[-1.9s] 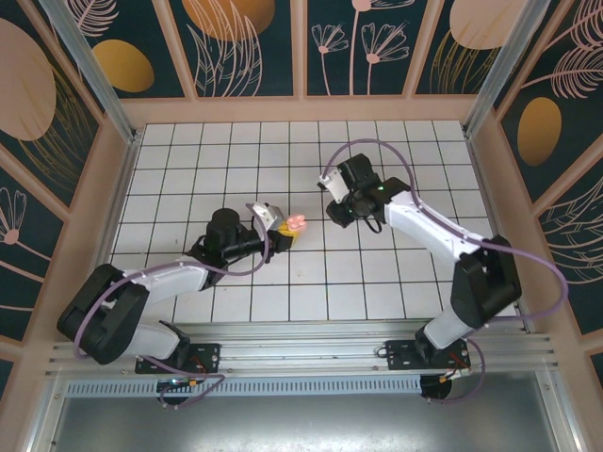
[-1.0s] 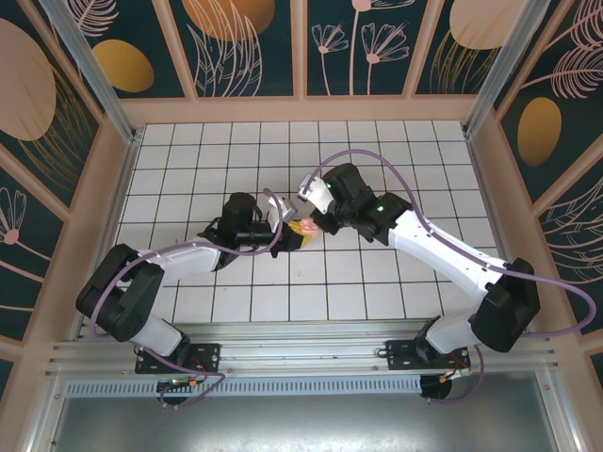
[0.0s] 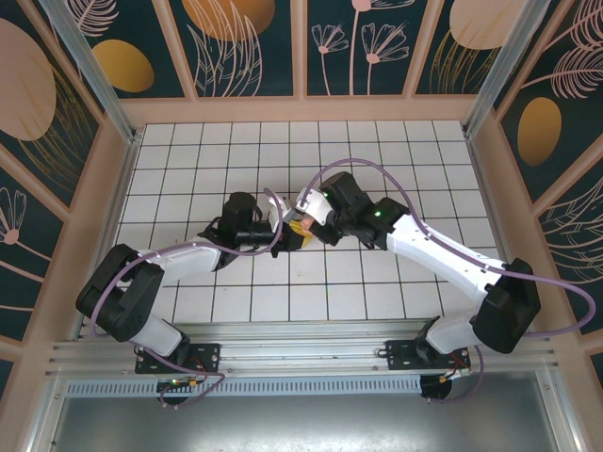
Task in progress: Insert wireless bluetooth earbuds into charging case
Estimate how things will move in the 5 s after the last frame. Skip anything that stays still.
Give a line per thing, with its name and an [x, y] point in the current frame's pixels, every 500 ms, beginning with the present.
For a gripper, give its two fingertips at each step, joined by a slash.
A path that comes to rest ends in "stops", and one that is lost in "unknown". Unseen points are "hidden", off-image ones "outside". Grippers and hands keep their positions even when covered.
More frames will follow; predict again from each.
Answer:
pink charging case: [309, 224] [309, 223] [307, 218] [306, 214] stops
robot's left gripper: [308, 232]/[310, 235] [309, 230]/[310, 233] [307, 222]/[309, 225] [305, 219]/[307, 223] stops
robot's right gripper: [310, 224]/[312, 219] [306, 233]/[311, 223] [312, 216]/[323, 201] [312, 215]/[327, 206] [304, 217]/[321, 211] [305, 216]/[323, 211] [302, 211]/[319, 208] [301, 212]/[317, 210] [303, 210]/[317, 209] [305, 207]/[319, 210] [305, 203]/[320, 206]

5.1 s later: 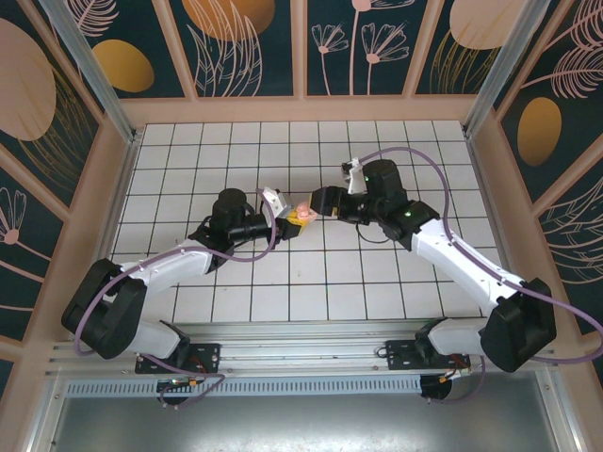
pink charging case: [305, 212] [305, 211] [305, 214] [304, 215] [304, 215] [280, 200] [253, 192] [223, 193] [210, 195] stops
robot's left gripper: [304, 216]/[306, 220] [304, 216]/[306, 220] [303, 217]/[305, 221] [303, 219]/[305, 223] [303, 219]/[305, 223] [293, 206]/[295, 210] [245, 195]/[248, 196] [217, 201]/[220, 200] [213, 202]/[216, 201] stops
robot's right gripper: [307, 200]/[322, 203] [310, 201]/[323, 204] [310, 205]/[322, 207] [310, 209]/[322, 211] [310, 209]/[324, 210] [310, 190]/[324, 189] [286, 199]/[301, 196] [258, 216]/[270, 208] [268, 228]/[266, 212] [267, 227]/[261, 215] [262, 235]/[255, 225]

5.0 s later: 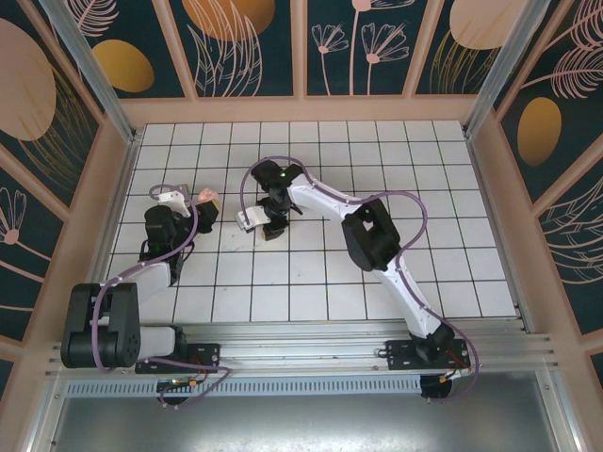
small pink earbud: [266, 234] [264, 236] [264, 237] [277, 247] hidden hidden hidden hidden [280, 250] hidden hidden
robot's right gripper: [262, 235]/[255, 225] [262, 238]/[257, 230] [264, 239]/[261, 233] [284, 249]/[282, 243] [291, 246]/[293, 239] [261, 232]/[266, 226] [269, 245]/[274, 238] [270, 247]/[275, 240] [273, 248]/[278, 242] [274, 246]/[278, 242] [287, 242]/[291, 239]

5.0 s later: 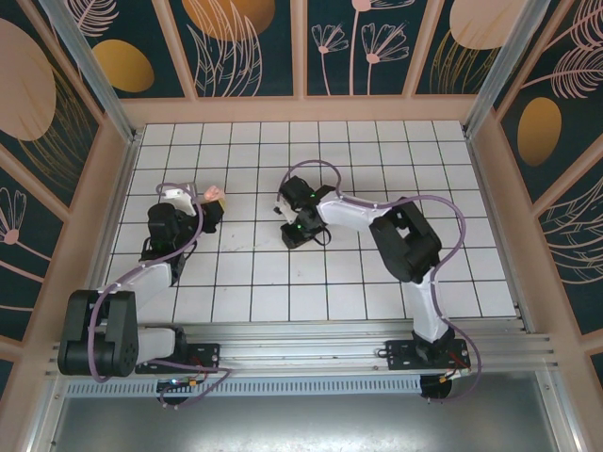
pink charging case: [214, 194] [236, 196] [249, 198] [263, 201] [277, 205] [286, 203] [286, 202] [285, 201] stops
robot's left gripper: [216, 201]/[220, 200] [237, 202]/[241, 202] [257, 206]/[260, 207] [264, 204]/[268, 205] [278, 211]/[281, 213] [289, 209]/[292, 212] stops
robot's right gripper: [286, 242]/[291, 239] [294, 230]/[298, 229] [300, 217]/[304, 217] [302, 214]/[306, 214] [301, 194]/[304, 193] [290, 195]/[293, 193] [283, 198]/[286, 197] [282, 195]/[285, 193] [281, 193]/[285, 192] [284, 196]/[287, 194] [283, 200]/[290, 195]

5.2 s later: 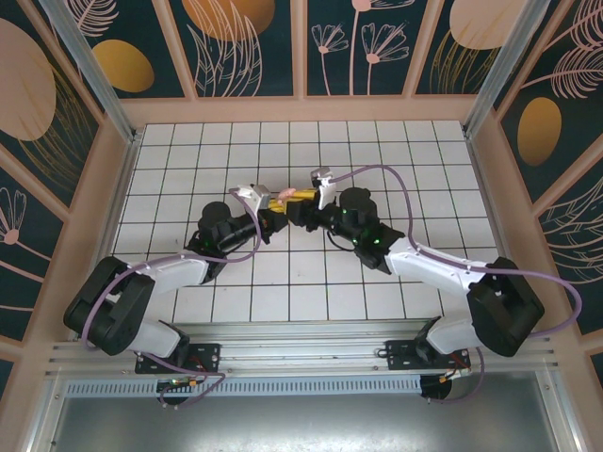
pink charging case: [287, 196] [289, 188] [289, 195] [289, 199] hidden hidden hidden hidden hidden [286, 215] [287, 215]
robot's left gripper: [289, 203]/[292, 206] [291, 194]/[294, 197] [291, 205]/[294, 207] [284, 205]/[288, 208] [283, 206]/[286, 210] [281, 206]/[284, 210] [279, 211]/[281, 215] [279, 211]/[282, 215] [281, 214]/[284, 217] stops
robot's right gripper: [283, 200]/[293, 194] [299, 193]/[309, 186] [322, 201]/[332, 199] [324, 219]/[333, 220] [324, 222]/[333, 224] [325, 223]/[336, 227] [324, 224]/[335, 227] [339, 214]/[353, 216] [355, 229]/[365, 228] [351, 230]/[359, 228] [354, 229]/[359, 228]

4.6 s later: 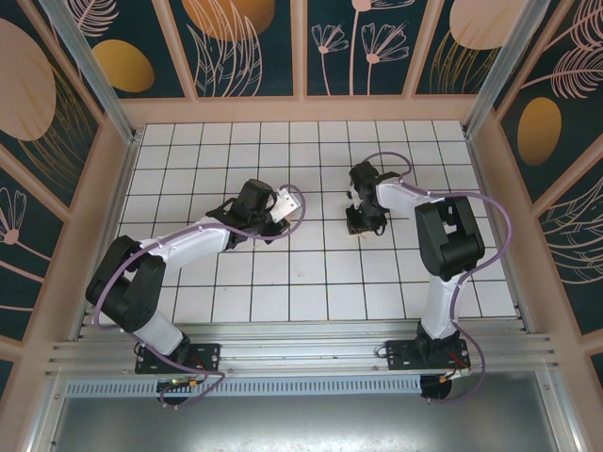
pink charging case: [286, 215] [288, 214] [301, 205] [322, 205] [336, 197] [341, 197] [345, 192] stops
robot's left gripper: [282, 216]/[284, 220] [282, 217]/[285, 221] [299, 211]/[302, 214] [322, 213]/[325, 215] [334, 203]/[337, 206] [340, 202]/[343, 205] [343, 200]/[346, 202] [346, 196]/[349, 199] stops
robot's right gripper: [352, 230]/[359, 228] [354, 229]/[359, 228] [359, 220]/[364, 219] [358, 209]/[363, 209] [358, 198]/[362, 199] [357, 195]/[360, 195] [355, 189]/[358, 189] [352, 184]/[355, 183] stops

